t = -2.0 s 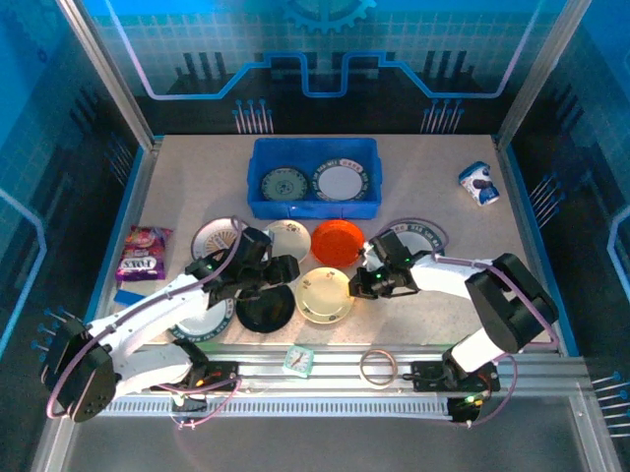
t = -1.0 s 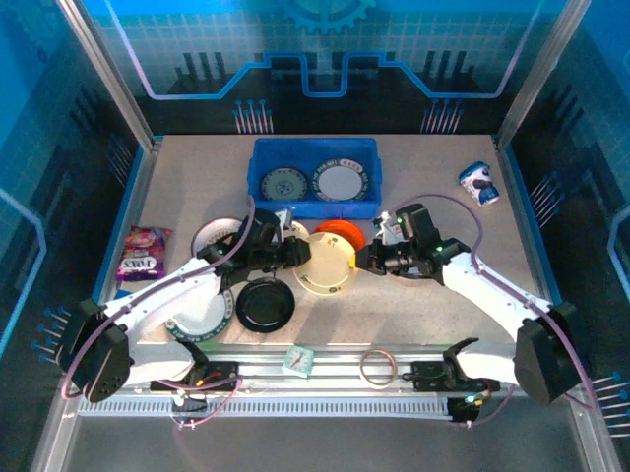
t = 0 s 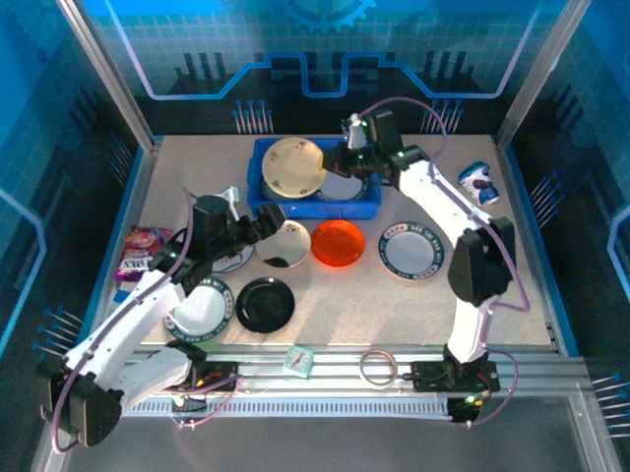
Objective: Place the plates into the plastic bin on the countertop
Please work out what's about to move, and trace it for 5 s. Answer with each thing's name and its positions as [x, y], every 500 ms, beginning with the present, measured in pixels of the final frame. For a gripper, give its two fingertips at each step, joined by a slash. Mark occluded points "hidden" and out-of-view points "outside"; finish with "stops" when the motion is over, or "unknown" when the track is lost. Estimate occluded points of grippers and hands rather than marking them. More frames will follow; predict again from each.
cream floral plate: [294, 167] [287, 163] [285, 168] [285, 177] [285, 179] stops
robot's left gripper: [256, 229]/[281, 215] [243, 236]/[268, 220] [243, 239]/[268, 223] [243, 244]/[269, 228] [245, 246]/[270, 229] [245, 243]/[272, 228] [248, 241]/[274, 226] [255, 234]/[281, 221] [289, 242]/[317, 236] [308, 248]/[336, 244] [317, 248]/[344, 245]
robot's right gripper: [321, 165]/[321, 166] [309, 158]/[309, 158] [307, 172]/[307, 172] [305, 176]/[305, 176] [299, 175]/[306, 178] [303, 176]/[312, 178] [302, 177]/[313, 179] [317, 154]/[330, 155] [360, 225]/[373, 225] [418, 246]/[428, 251] [438, 255]/[447, 263]

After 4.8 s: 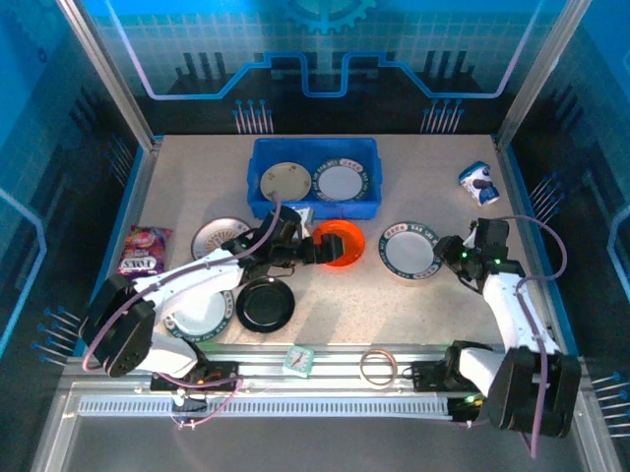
white plate with green rim: [411, 251] [411, 251] [411, 251] [409, 249] [416, 238] [410, 231] [381, 232] [360, 235] [355, 234] [352, 226] [351, 196]
robot's left gripper: [313, 252]/[341, 249] [313, 244]/[340, 239] [313, 244]/[339, 239] [314, 241]/[340, 235] [315, 235]/[341, 229] [304, 227]/[328, 218] [315, 225]/[330, 217] [314, 221]/[328, 212] [318, 221]/[328, 215] [324, 216]/[325, 215] [323, 181]/[323, 181]
robot's right gripper: [438, 248]/[446, 256] [439, 258]/[447, 266] [435, 260]/[443, 268] [434, 261]/[437, 264] [442, 250]/[442, 250] [450, 241]/[450, 242] [403, 243]/[403, 243] [394, 241]/[394, 241] [387, 240]/[387, 240] [382, 235]/[384, 237] [395, 218]/[405, 225]

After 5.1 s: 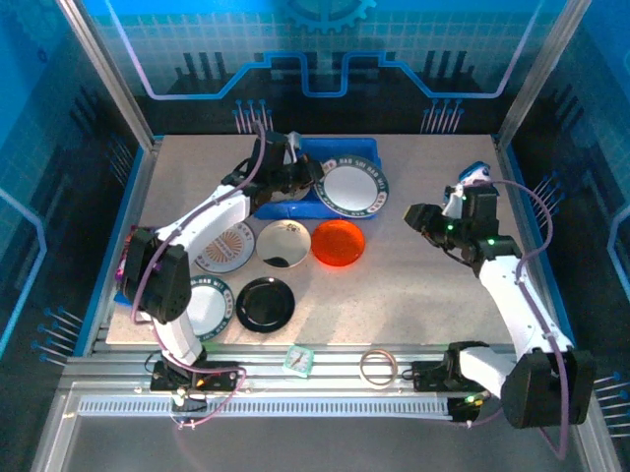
white plate with green rim: [350, 186] [339, 174] [337, 174] [337, 175] stops
robot's left gripper: [322, 173]/[323, 173] [311, 164]/[312, 163] [309, 166]/[310, 165] [310, 170]/[315, 165] [307, 167]/[321, 158] [306, 174]/[325, 164] [306, 151]/[330, 141] [318, 216]/[343, 211] [311, 249]/[333, 242] [312, 261]/[331, 252] [312, 262]/[332, 254]
robot's right gripper: [405, 216]/[414, 224] [412, 216]/[421, 225] [411, 218]/[420, 227] [410, 221]/[418, 230] [410, 221]/[419, 229] [408, 225]/[417, 232] [394, 237]/[403, 243] [385, 242]/[392, 246] [375, 249]/[381, 253] [366, 252]/[371, 256] [361, 249]/[365, 253]

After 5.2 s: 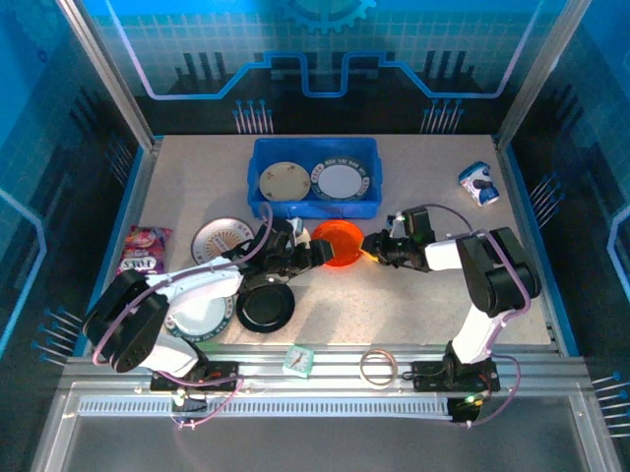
orange plate: [338, 243] [338, 243] [339, 243] [343, 245] [344, 241] [338, 238] [329, 222] [319, 186] [306, 166] [288, 174] [287, 177]
robot's left gripper: [312, 263]/[332, 254] [312, 264]/[332, 256] [313, 264]/[332, 256] [313, 260]/[333, 252] [308, 253]/[320, 247] [314, 248]/[314, 248] [307, 245]/[311, 243] [289, 256]/[312, 246] [266, 251]/[286, 241] [257, 251]/[278, 237] [258, 253]/[279, 239]
robot's right gripper: [359, 248]/[364, 252] [358, 249]/[362, 252] [357, 250]/[359, 251] [367, 249]/[368, 250] [369, 245]/[369, 245] [360, 242]/[365, 245] [359, 232]/[359, 232] [345, 184]/[345, 184] [329, 167]/[330, 167] [310, 174]/[310, 174] [306, 176]/[310, 178]

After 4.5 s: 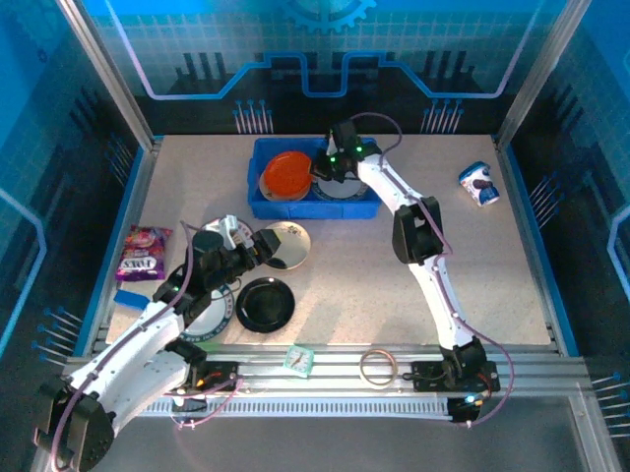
robot's left gripper: [257, 251]/[278, 237] [258, 253]/[279, 239] [259, 246]/[281, 233] [263, 244]/[285, 230] [260, 240]/[288, 229] [248, 254]/[278, 243] [239, 282]/[268, 271] [242, 287]/[270, 275] stops
robot's right gripper: [310, 174]/[311, 174] [306, 176]/[310, 178] [305, 175]/[312, 178] [319, 159]/[328, 160] [330, 174]/[340, 172] [333, 222]/[340, 220] [304, 279]/[310, 278] [296, 307]/[304, 304] [293, 310]/[301, 308] [290, 306]/[297, 305] [289, 302]/[292, 302]

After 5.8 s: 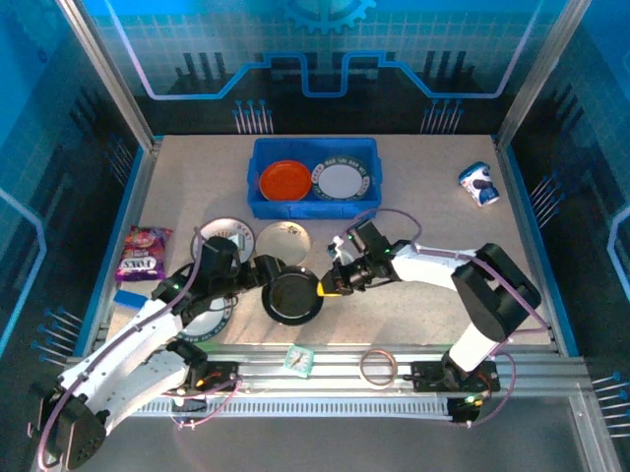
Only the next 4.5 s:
black plate: [292, 295] [295, 268] [295, 242] [295, 215] [294, 175] [290, 169] [288, 170] [288, 174] stops
robot's left gripper: [252, 277]/[275, 268] [272, 267]/[281, 263] [278, 261]/[279, 260] [261, 262]/[285, 249] [261, 262]/[286, 252] [262, 262]/[288, 252] [263, 263]/[289, 252] [263, 263]/[289, 252] [267, 251]/[293, 242] [258, 246]/[284, 235]
robot's right gripper: [320, 293]/[321, 293] [326, 277]/[327, 277] [324, 264]/[325, 264] [324, 214]/[324, 214] [319, 175]/[320, 175] [312, 170]/[312, 170] [310, 173]/[310, 173] [309, 177]/[311, 179] [307, 180]/[317, 183] [310, 169]/[321, 171]

